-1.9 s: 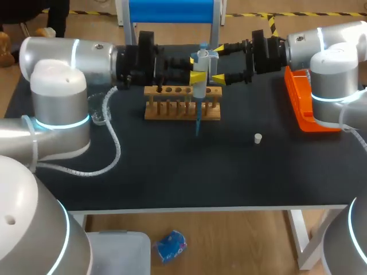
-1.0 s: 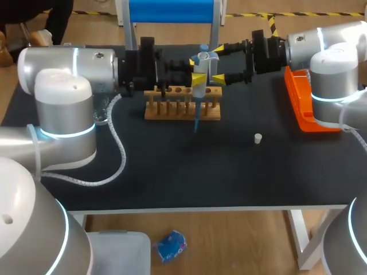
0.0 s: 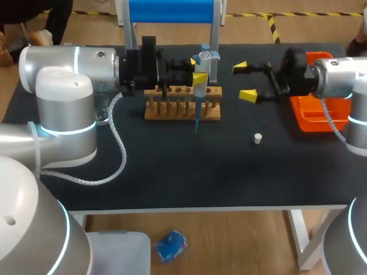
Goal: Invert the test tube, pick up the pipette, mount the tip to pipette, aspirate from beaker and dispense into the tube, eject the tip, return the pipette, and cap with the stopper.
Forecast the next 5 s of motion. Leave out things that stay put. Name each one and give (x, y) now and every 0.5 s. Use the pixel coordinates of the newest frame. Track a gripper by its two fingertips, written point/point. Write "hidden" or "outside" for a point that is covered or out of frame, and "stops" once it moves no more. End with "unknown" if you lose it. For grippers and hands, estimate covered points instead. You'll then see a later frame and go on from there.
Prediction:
white and blue pipette: (201, 80) (201, 80) (201, 80) (201, 80) (201, 80) (203, 80) (213, 75) (249, 51) (300, 33) (330, 37) (348, 45)
clear pipette tip: (196, 129) (196, 129) (196, 129) (196, 129) (197, 131) (198, 132) (207, 127) (241, 99) (286, 81) (310, 86) (326, 93)
robot's left gripper: (206, 67)/(207, 74) (206, 67)/(207, 74) (206, 67)/(207, 74) (206, 67)/(207, 74) (206, 67)/(207, 74) (206, 67)/(208, 74) (205, 59)/(209, 82) stops
robot's right gripper: (238, 92)/(231, 71) (218, 99)/(211, 76) (201, 99)/(195, 76) (194, 97)/(191, 74) (192, 92)/(191, 77) (192, 87)/(191, 80) (200, 84)/(199, 78) (239, 57)/(238, 51) (289, 39)/(288, 32) (329, 45)/(328, 39) (337, 51)/(336, 45)

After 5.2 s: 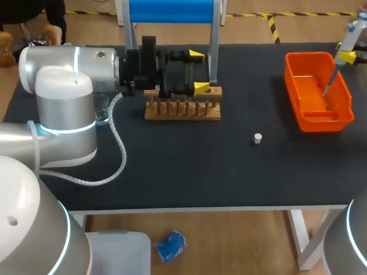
robot's left gripper: (205, 59)/(209, 83) (205, 59)/(209, 83) (204, 50)/(211, 73) (250, 12)/(256, 35) (274, 8)/(280, 29) (299, 6)/(307, 27) (321, 4)/(329, 24) (339, 13)/(347, 25) (351, 12)/(351, 12) (358, 16)/(358, 16) (356, 19)/(356, 19)

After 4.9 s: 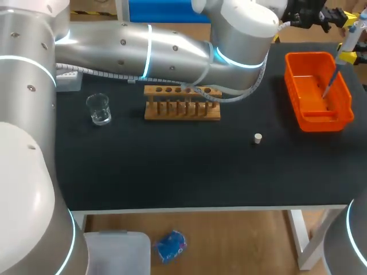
robot's left gripper: (357, 18)/(357, 18) (354, 21)/(354, 21) (354, 23)/(354, 23) (355, 24)/(355, 24) (355, 26)/(355, 26) (355, 27)/(355, 27) (358, 19)/(359, 21) (351, 4)/(360, 23) (324, 19)/(332, 43) (320, 21)/(328, 45) (275, 46)/(283, 71)

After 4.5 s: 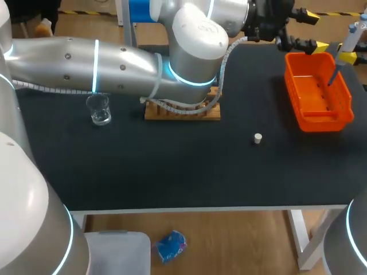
white and blue pipette: (347, 48) (347, 48) (347, 48) (347, 48) (347, 48) (347, 48) (347, 48) (347, 48) (346, 49) (335, 56) (313, 65)
robot's left gripper: (320, 21)/(328, 45) (275, 46)/(283, 71) (250, 61)/(258, 86) (233, 69)/(243, 93) (224, 69)/(233, 94) (220, 62)/(230, 86) (222, 60)/(232, 84) (222, 55)/(232, 76) stops
robot's right gripper: (338, 54)/(336, 48) (338, 54)/(336, 48) (338, 54)/(336, 48) (338, 54)/(336, 48) (338, 54)/(336, 48) (338, 54)/(336, 48) (338, 54)/(336, 48) (338, 54)/(336, 48) (341, 52)/(339, 46) (322, 67)/(319, 61) (296, 76)/(294, 69)

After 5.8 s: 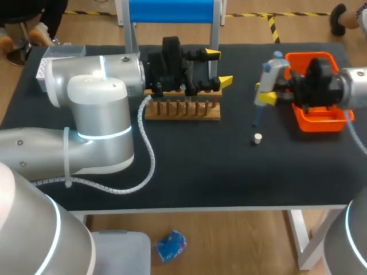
white and blue pipette: (267, 85) (250, 81) (233, 78) (225, 77) (224, 75) (224, 74) (224, 74) (224, 74) (211, 69) (181, 58) (169, 59)
robot's left gripper: (221, 56)/(232, 77) (221, 56)/(232, 77) (221, 56)/(232, 77) (221, 56)/(232, 77) (223, 60)/(230, 72) (225, 64)/(228, 69) (225, 64)/(228, 69) (225, 64)/(228, 69) (220, 60)/(223, 66) (176, 47)/(181, 52) (167, 49)/(171, 54)
robot's right gripper: (256, 95)/(254, 89) (227, 90)/(225, 83) (220, 87)/(218, 80) (214, 88)/(213, 81) (213, 84)/(212, 78) (214, 86)/(212, 75) (238, 82)/(237, 59) (254, 68)/(255, 45) (254, 68)/(255, 45) (254, 66)/(256, 44) (217, 30)/(224, 9)

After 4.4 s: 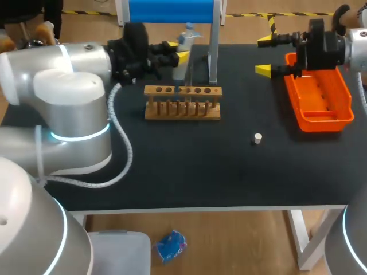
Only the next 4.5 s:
white and blue pipette: (183, 58) (171, 59) (166, 60) (166, 60) (151, 52) (128, 36) (126, 27) (125, 17) (131, 17) (137, 17)
robot's left gripper: (182, 47)/(187, 53) (167, 49)/(171, 54) (167, 49)/(171, 54) (167, 49)/(171, 54) (152, 42)/(157, 47) (118, 18)/(124, 21) (123, 3)/(129, 6) (123, 2)/(129, 5) (129, 4)/(136, 6) (134, 4)/(141, 5)
robot's right gripper: (253, 68)/(254, 45) (226, 34)/(232, 13) (196, 26)/(203, 7) (191, 26)/(199, 7) stops

